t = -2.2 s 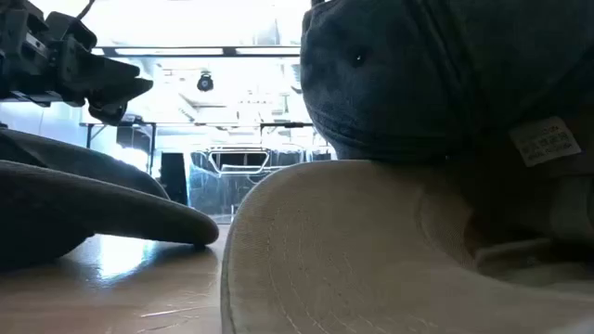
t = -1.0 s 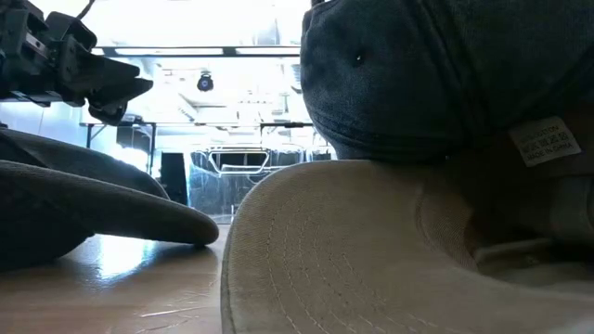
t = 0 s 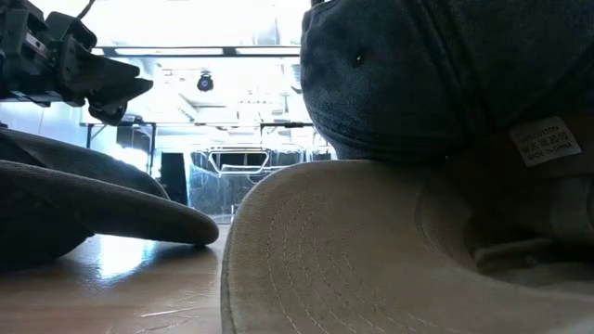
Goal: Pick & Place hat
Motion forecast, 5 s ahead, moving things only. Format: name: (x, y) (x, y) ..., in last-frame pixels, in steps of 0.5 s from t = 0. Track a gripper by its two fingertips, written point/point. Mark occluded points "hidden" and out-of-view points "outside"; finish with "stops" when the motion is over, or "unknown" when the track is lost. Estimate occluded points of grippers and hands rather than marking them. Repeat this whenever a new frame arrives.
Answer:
dark grey baseball cap: (464, 70) (464, 70) (464, 70) (464, 70) (441, 75) (382, 88) (359, 67) (353, 122) (366, 159) (369, 170) (369, 170)
tan baseball cap: (436, 232) (436, 232) (436, 232) (436, 232) (424, 233) (394, 237) (399, 230) stops
robot's right gripper: (453, 60)/(444, 85) (445, 68)/(446, 94) (492, 65)/(510, 93) (535, 70)/(575, 94) (494, 106)/(539, 124) (434, 92)/(436, 93) (383, 45)/(383, 45) (392, 100)/(393, 100) (370, 158)/(372, 158) (351, 142)/(365, 147) (361, 105)/(378, 115)

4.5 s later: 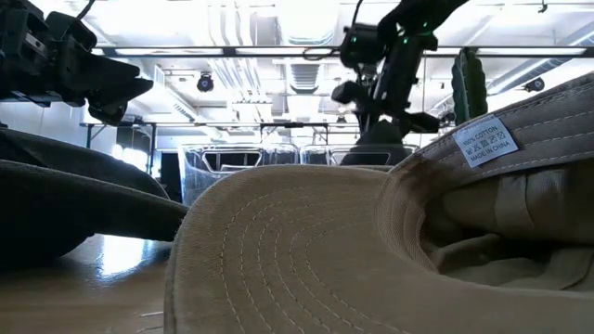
tan baseball cap: (399, 230) (399, 230) (399, 230) (399, 230) (399, 230) (329, 180) (305, 167) (298, 167) (301, 169) (307, 172) (311, 174)
robot's left gripper: (146, 89)/(136, 79) (147, 81)/(137, 69) (140, 21)/outside (136, 75)/(132, 50) (62, 91)/(63, 71) outside outside outside outside outside (104, 45)/(100, 27)
robot's right gripper: (351, 142)/(365, 147) (361, 105)/(378, 115) (352, 77)/(364, 95) (308, 39)/(327, 68) (289, 103)/(321, 131) (160, 122)/(199, 169) (153, 146)/(184, 187) (164, 159)/(182, 179) (208, 60)/(209, 60) (351, 41)/(351, 41) (363, 118)/(363, 118)

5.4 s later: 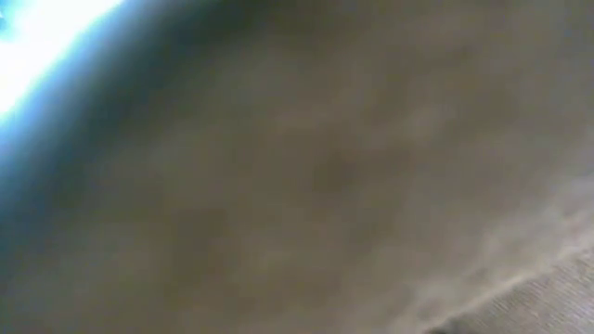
robot's left gripper: (96, 72)/(94, 55) (96, 72)/(93, 56) (24, 146)/(25, 137) outside/(0, 191) (89, 202)/(91, 190) (89, 143)/(88, 128) (5, 183)/(3, 172) (22, 172)/(20, 160) outside outside outside
robot's right gripper: (357, 164)/(361, 164) (348, 129)/(364, 130) (325, 72)/(345, 80) (269, 63)/(298, 84) (184, 60)/(221, 92) (127, 98)/(174, 132) (121, 173)/(164, 197) (124, 148)/(125, 148) (161, 50)/(162, 50) (267, 51)/(267, 51) (266, 125)/(266, 125)

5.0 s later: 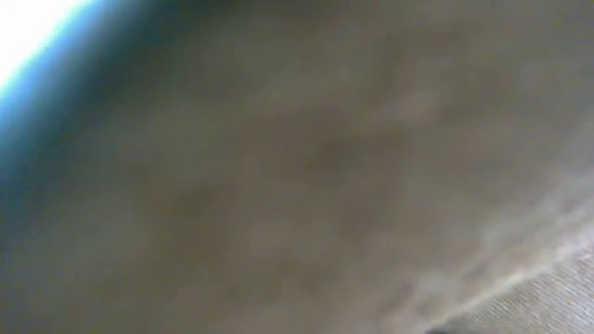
tan baseball cap: (306, 172) (306, 172) (306, 172) (306, 172) (304, 171) (300, 168) (282, 152) (243, 115) (204, 78) (192, 85) (215, 146)
robot's left gripper: outside outside outside (114, 19)/(109, 0) (101, 51)/(97, 33) (100, 60)/(97, 42) (106, 61)/(104, 44) (106, 61)/(104, 44) (104, 27)/(100, 7) outside outside
robot's right gripper: (269, 129)/(269, 129) (264, 142)/(276, 146) (235, 74)/(254, 84) (297, 55)/(315, 74) (263, 68)/(266, 95) (272, 117)/(259, 136) (298, 151)/(286, 175) (316, 161)/(309, 187) (242, 103)/(242, 104) (262, 46)/(262, 46) (247, 140)/(247, 140)

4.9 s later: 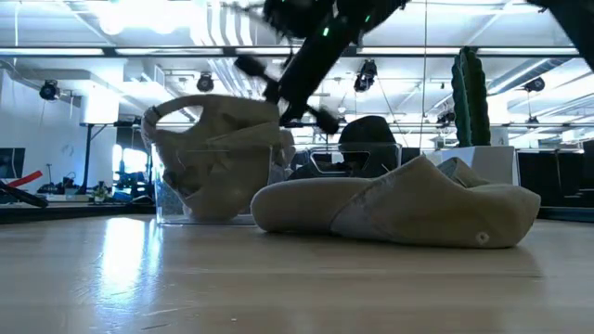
tan baseball cap: (213, 144) (223, 153) stops
tan baseball cap: (404, 207) (404, 207) (404, 207) (404, 207) (404, 207) (404, 207) (406, 207) (374, 170) (329, 67) (306, 49) (287, 48)
clear plastic bin: (343, 184) (354, 184) (355, 184) (355, 184) (355, 184) (355, 184) (355, 184) hidden (355, 184) stops
robot's left gripper: outside outside outside outside outside (124, 3)/outside (124, 4)/outside (124, 4)/outside outside outside outside
robot's right gripper: (254, 122)/(254, 122) (260, 136)/(265, 137) (258, 103)/(275, 104) (235, 73)/(252, 82) (248, 46)/(258, 64) (285, 144)/(296, 143) (288, 181)/(302, 174) (261, 138)/(261, 138) outside outside outside

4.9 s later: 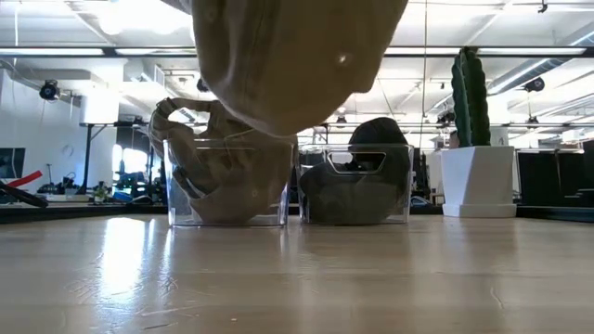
dark grey baseball cap: (355, 186) (355, 186) (355, 186) (355, 186) (358, 186) (362, 186) (366, 186) stops
dark grey baseball cap: (372, 161) (372, 161) (372, 161) (372, 161) (374, 161) (378, 160) (383, 160) stops
tan baseball cap: (226, 149) (226, 149) (226, 149) (223, 153) (218, 163) (211, 163) (203, 160) (199, 160) (193, 159) (188, 158) (174, 158)
tan baseball cap: (292, 51) (264, 35) (235, 19) (242, 104) (243, 137) (242, 135) (242, 128) (240, 127) (235, 126) (232, 123) (217, 128)
tan baseball cap: (235, 183) (235, 183) (235, 183) (232, 184) (227, 188) (221, 188) (215, 188) (213, 188) (206, 189) (201, 189) (189, 189)
clear plastic bin: (230, 183) (230, 183) (230, 183) (228, 183) (222, 181) (218, 180) (215, 179) (213, 179) (206, 178) (201, 178) (188, 178)
clear plastic bin: (355, 184) (355, 184) (355, 184) (355, 184) (358, 184) (362, 184) (366, 184) stops
robot's left gripper: outside outside outside (212, 89)/(212, 89) (202, 138)/(202, 138) (205, 126)/(205, 125) (188, 83)/(187, 66) (194, 86)/(197, 76) (178, 127)/(181, 115) (173, 81)/(177, 68) (166, 136)/(171, 122)
robot's right gripper: outside outside outside outside outside outside outside outside/(319, 12) outside/(304, 21) (299, 11)/(319, 36) (260, 102)/(283, 114)

